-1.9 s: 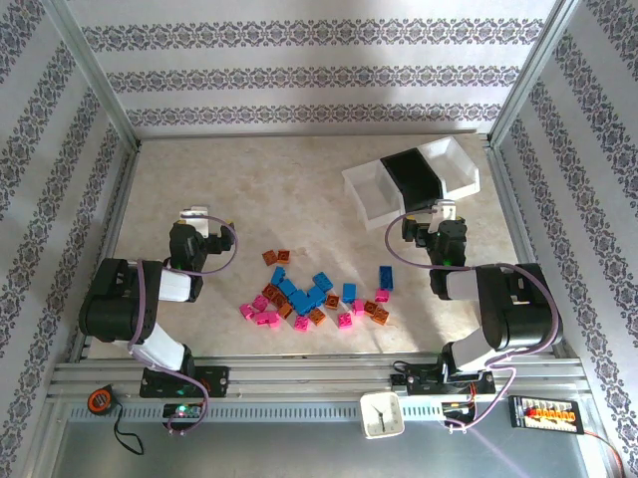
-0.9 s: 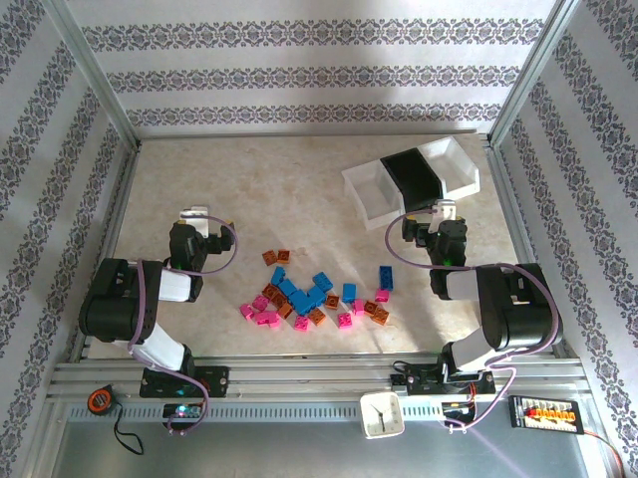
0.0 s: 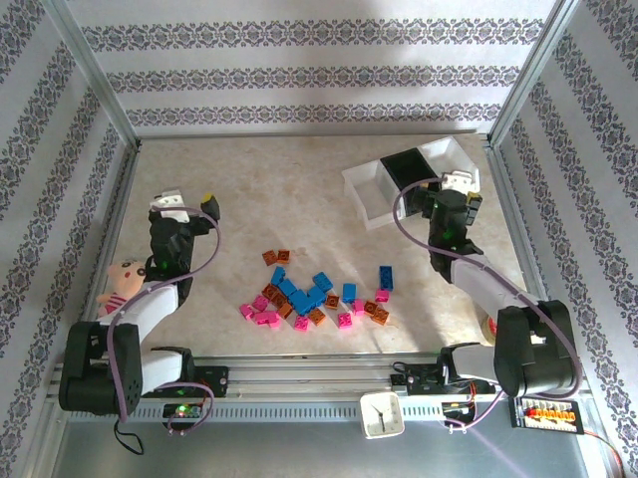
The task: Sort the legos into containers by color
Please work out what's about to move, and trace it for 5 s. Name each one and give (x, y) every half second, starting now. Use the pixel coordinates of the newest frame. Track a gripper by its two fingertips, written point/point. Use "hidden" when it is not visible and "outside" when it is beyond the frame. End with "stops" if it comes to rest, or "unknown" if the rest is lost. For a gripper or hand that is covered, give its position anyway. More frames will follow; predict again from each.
white and black three-compartment container: (412, 181) (412, 181) (405, 184) (370, 194) (330, 206) stops
robot's left gripper: (170, 201)/(207, 196) (184, 203)/(205, 188) (189, 204)/(206, 189) (185, 214)/(202, 199) (187, 226)/(204, 213) (198, 237)/(214, 223) (227, 235)/(246, 225) (253, 233)/(267, 227) (257, 221)/(270, 216) (224, 204)/(250, 192) (210, 227)/(228, 210)
robot's right gripper: (429, 185)/(466, 194) (404, 181)/(434, 191) (391, 185)/(406, 189) (348, 200)/(353, 200) (305, 211)/(310, 212) (307, 219)/(330, 220) (391, 251)/(415, 257) (389, 255)/(413, 260) (389, 258)/(413, 263) (379, 273)/(401, 275) (381, 274)/(387, 274)

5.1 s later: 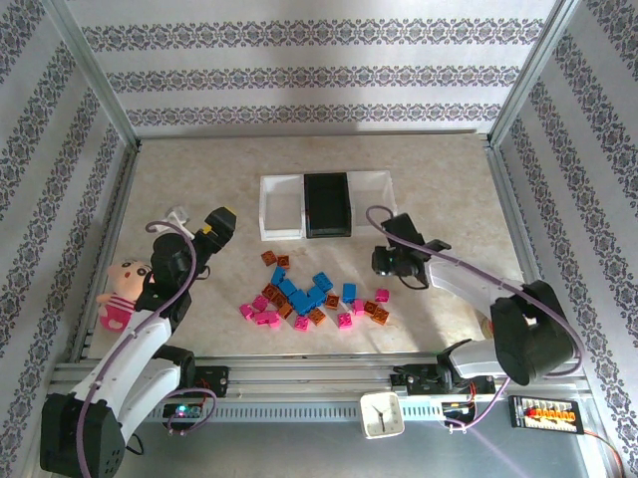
blue lego brick: (278, 276) (278, 276) (278, 276) (278, 276) (278, 276) hidden hidden (378, 198) (376, 190) stops
robot's left gripper: (212, 226)/(230, 210) (216, 237)/(236, 220) (239, 248)/(266, 238) (255, 262)/(277, 259) (268, 273)/(281, 274) (271, 263)/(277, 263) (346, 201)/(352, 201) (373, 177)/(385, 178) (333, 196)/(363, 196) (264, 256)/(295, 256) (230, 268)/(262, 265)
robot's right gripper: (378, 262)/(385, 263) (372, 193)/(379, 195) (362, 196)/(383, 199) (368, 238)/(389, 240) (368, 241)/(389, 243) (372, 239)/(393, 243) (387, 250)/(408, 255) (388, 257)/(410, 263) (379, 277)/(400, 281) (374, 291)/(394, 294) (372, 282)/(381, 283)

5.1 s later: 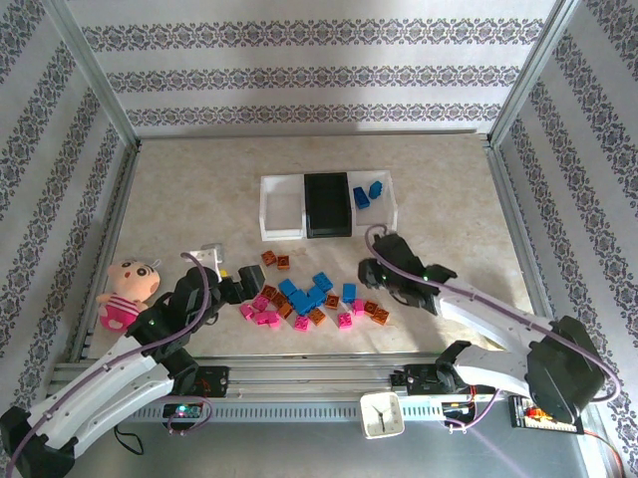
pink lego brick: (247, 311) (247, 311) hidden hidden hidden hidden hidden (335, 212) stops
robot's left gripper: (227, 272)/(259, 268) (221, 287)/(252, 281) (228, 297)/(251, 292) (236, 315)/(258, 311) (239, 311)/(249, 309) (271, 265)/(277, 264) (331, 204)/(337, 204) (327, 200)/(345, 198) (292, 207)/(321, 205) (259, 262)/(287, 259) (247, 272)/(275, 268)
robot's right gripper: (363, 269)/(372, 270) (320, 212)/(329, 211) (318, 208)/(336, 208) (337, 248)/(356, 247) (344, 249)/(363, 249) (362, 252)/(381, 253) (371, 272)/(389, 273) (365, 286)/(385, 286) (359, 314)/(376, 312) (353, 320)/(367, 317) (350, 308)/(364, 306)

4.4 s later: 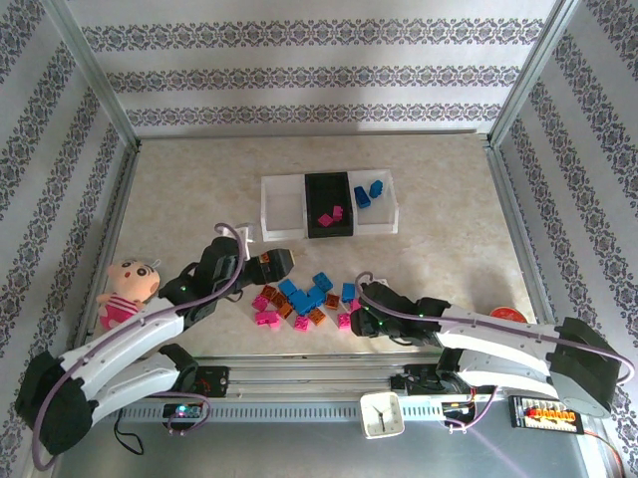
pink lego brick: (358, 307) hidden hidden hidden hidden hidden hidden hidden (320, 205) stops
robot's left gripper: (262, 259)/(291, 256) (248, 270)/(276, 266) (246, 275)/(275, 270) (246, 277)/(274, 272) (245, 278)/(274, 273) (241, 278)/(270, 273) (236, 286)/(266, 280) (240, 291)/(265, 286) (251, 266)/(273, 260) (252, 259)/(266, 254) (237, 257)/(258, 251)
robot's right gripper: (355, 321)/(369, 319) (350, 310)/(364, 307) (352, 306)/(362, 303) (350, 305)/(363, 301) (351, 305)/(358, 302) (335, 240)/(341, 239) (323, 208)/(329, 208) (319, 210)/(334, 209) (334, 245)/(349, 243) (348, 246)/(363, 244) (350, 245)/(365, 243)

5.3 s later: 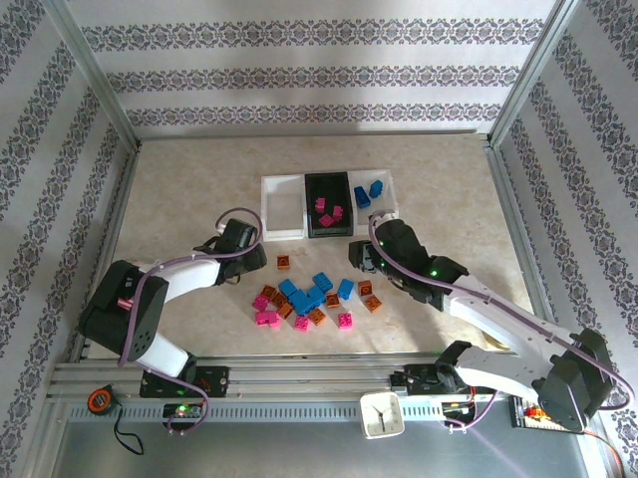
brown lego brick: (283, 262) (283, 262) (283, 262) (283, 262) hidden hidden hidden hidden hidden (288, 202) (288, 202)
robot's left gripper: (238, 262)/(258, 256) (244, 262)/(252, 260) (279, 208)/(288, 207) (276, 210)/(295, 207) (271, 246)/(297, 245) (276, 264)/(295, 265) (280, 255)/(290, 255) (275, 199)/(284, 197) (270, 204)/(295, 200) (261, 249)/(290, 243) (249, 281)/(276, 274)
robot's right gripper: (353, 247)/(368, 246) (357, 253)/(372, 252) (361, 259)/(376, 258) (367, 260)/(386, 260) (369, 264)/(387, 264) (368, 264)/(387, 265) (369, 264)/(387, 264) (369, 263)/(387, 264) (371, 266)/(390, 266) (370, 288)/(389, 287) (361, 303)/(383, 299)

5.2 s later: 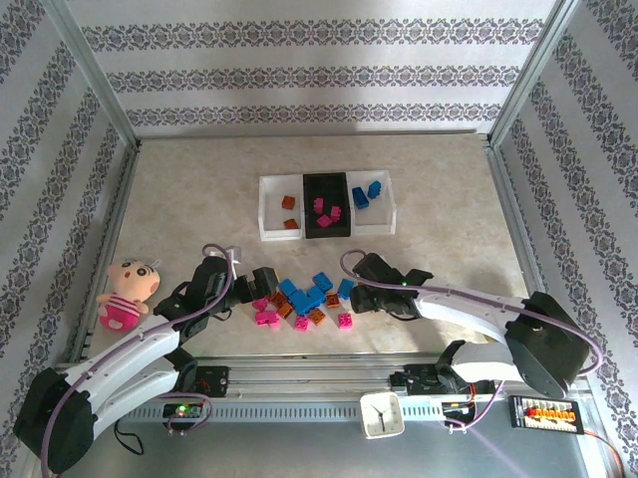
robot's left gripper: (249, 284)/(275, 276) (247, 284)/(274, 277) (244, 282)/(271, 274) (238, 284)/(265, 276) (238, 289)/(265, 280) (238, 289)/(265, 280) (238, 289)/(264, 280) (237, 296)/(263, 286) stops
robot's right gripper: (358, 299)/(380, 295) (352, 286)/(366, 283) (351, 268)/(360, 265) (284, 217)/(293, 215) (274, 204)/(294, 199) (318, 248)/(338, 242) (365, 288)/(387, 285) (368, 305)/(390, 301) (364, 304)/(377, 300) (341, 266)/(350, 264) (279, 204)/(287, 202)

